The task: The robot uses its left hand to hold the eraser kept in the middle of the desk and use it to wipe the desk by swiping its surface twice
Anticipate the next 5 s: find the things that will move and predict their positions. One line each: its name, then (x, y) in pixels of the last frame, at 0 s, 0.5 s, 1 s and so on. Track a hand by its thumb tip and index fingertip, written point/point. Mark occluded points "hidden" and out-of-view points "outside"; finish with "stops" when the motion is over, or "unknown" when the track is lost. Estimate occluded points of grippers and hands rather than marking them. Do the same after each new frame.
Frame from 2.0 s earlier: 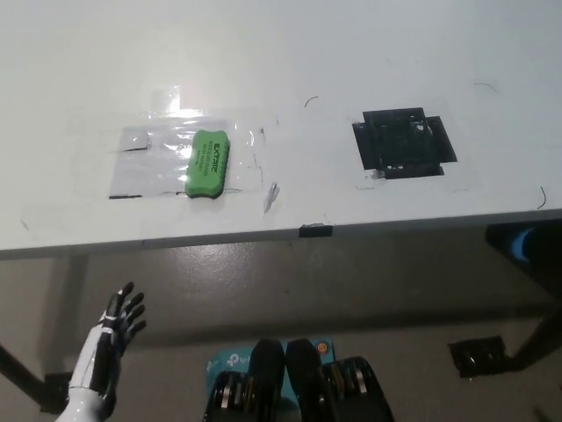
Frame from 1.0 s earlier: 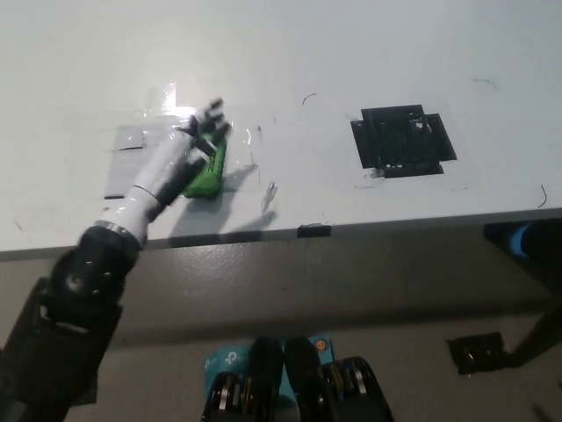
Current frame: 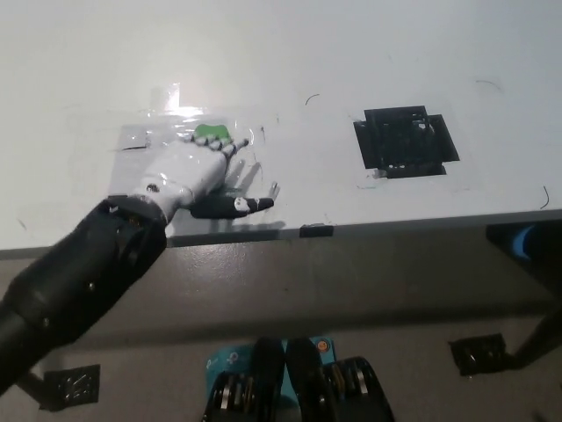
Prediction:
green eraser: (209, 158) (209, 158) (209, 158) (209, 158) (197, 157) (175, 155) (164, 156) (170, 163) (213, 164) (264, 163) (306, 162)
left robot hand: (271, 202)/(246, 142) (288, 171)/(277, 86) (257, 190)/(241, 111) (263, 222)/(244, 148) (269, 237)/(246, 168) (257, 222)/(225, 162) (251, 202)/(211, 152) (243, 178)/(204, 145) (279, 175)/(243, 145) (343, 207)/(306, 160) (392, 226)/(355, 169)

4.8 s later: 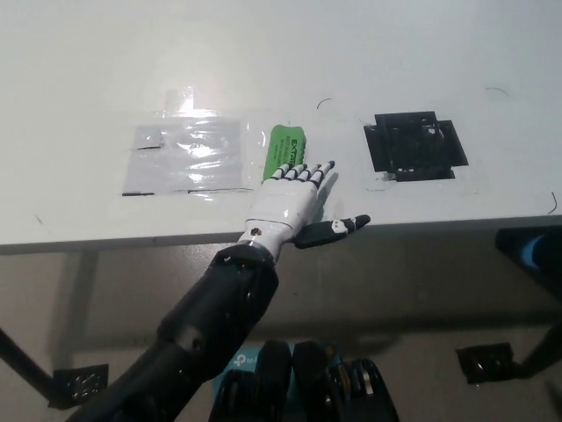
green eraser: (284, 158) (339, 166) (371, 172) (348, 166) (277, 154) (198, 149) (167, 156) (143, 161) (138, 162) (129, 174) (128, 179)
left robot hand: (368, 218)/(332, 164) (427, 237)/(391, 177) (461, 251)/(425, 186) (432, 242)/(400, 181) (361, 210)/(326, 160) (284, 180)/(241, 140) (252, 180)/(209, 144) (230, 189)/(186, 150) (225, 191)/(181, 152) (216, 209)/(172, 164) (206, 189)/(160, 133)

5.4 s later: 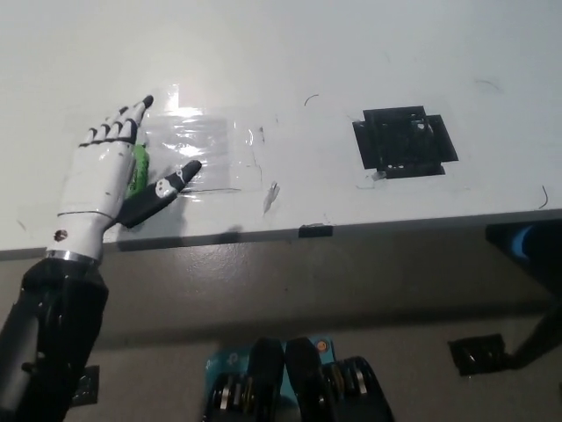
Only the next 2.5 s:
left robot hand: (198, 164)/(150, 98) (192, 318)/(154, 251) (154, 340)/(132, 297) (114, 321)/(106, 295) (76, 304)/(81, 290) (75, 301)/(83, 290)

